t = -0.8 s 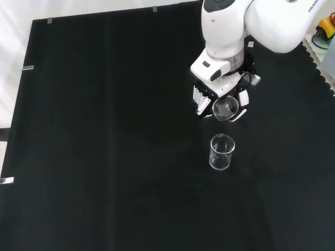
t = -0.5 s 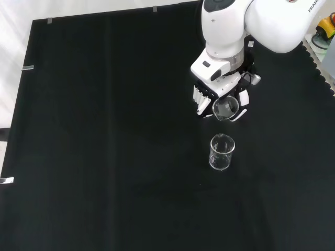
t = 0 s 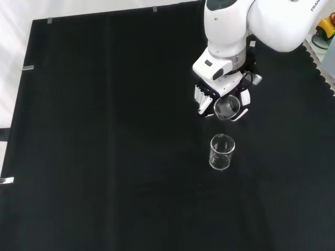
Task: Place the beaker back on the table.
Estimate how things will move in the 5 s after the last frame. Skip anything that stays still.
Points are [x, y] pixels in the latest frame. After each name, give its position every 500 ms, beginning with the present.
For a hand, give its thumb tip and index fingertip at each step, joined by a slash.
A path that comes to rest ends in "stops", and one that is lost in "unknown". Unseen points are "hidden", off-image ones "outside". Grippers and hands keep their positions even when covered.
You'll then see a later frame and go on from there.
clear glass beaker: [227, 107] [228, 104] [227, 101] [226, 99] [224, 103] [222, 105] [218, 107] [215, 109] [213, 111] [212, 112] [211, 113]
five-fingered robot hand: [232, 120]/[214, 114] [233, 119]/[215, 111] [231, 118]/[214, 108] [230, 117]/[213, 107] [229, 120]/[212, 110] [227, 122]/[210, 113] [222, 124]/[206, 115] [218, 127]/[203, 117] [216, 129]/[202, 117] [216, 129]/[200, 115] [217, 128]/[200, 115]

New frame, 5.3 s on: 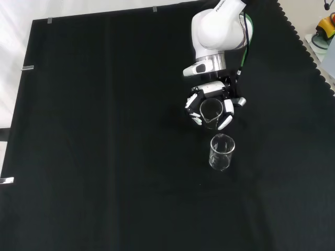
five-fingered robot hand: [219, 129]/[200, 116] [220, 130]/[201, 118] [220, 131]/[201, 120] [220, 131]/[201, 121] [220, 132]/[201, 122] [220, 132]/[201, 122] [219, 132]/[200, 122] [219, 131]/[201, 123] [219, 130]/[200, 126] [223, 125]/[199, 123] [228, 117]/[198, 113]

